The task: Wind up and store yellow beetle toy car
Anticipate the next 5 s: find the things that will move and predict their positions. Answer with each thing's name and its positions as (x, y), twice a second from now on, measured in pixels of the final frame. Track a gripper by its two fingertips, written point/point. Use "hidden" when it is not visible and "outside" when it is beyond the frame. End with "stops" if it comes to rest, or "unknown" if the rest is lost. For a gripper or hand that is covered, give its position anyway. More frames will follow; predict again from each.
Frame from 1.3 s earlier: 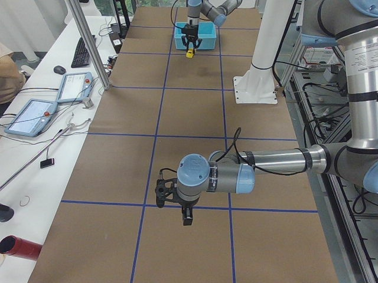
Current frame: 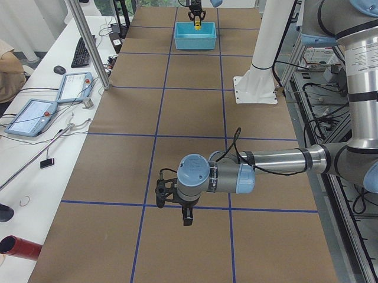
yellow beetle toy car: (197, 25) (196, 28) (195, 31) (195, 33) (195, 34) (194, 37) stops
robot's right gripper: (202, 24)/(197, 25) (199, 28)/(194, 28) (198, 30)/(193, 31) (199, 33)/(194, 34) (199, 34)/(194, 35) (199, 35)/(194, 35) (201, 34)/(192, 35) (199, 27)/(188, 27) (191, 10)/(181, 7) outside outside

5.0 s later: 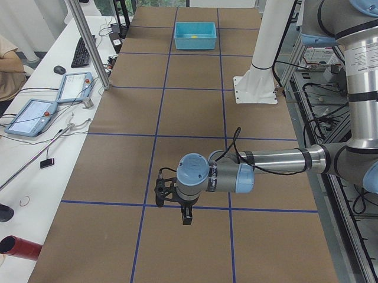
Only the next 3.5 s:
robot's right gripper: outside outside outside (182, 5)/(185, 1) (180, 5)/(182, 1) (184, 4)/outside stops

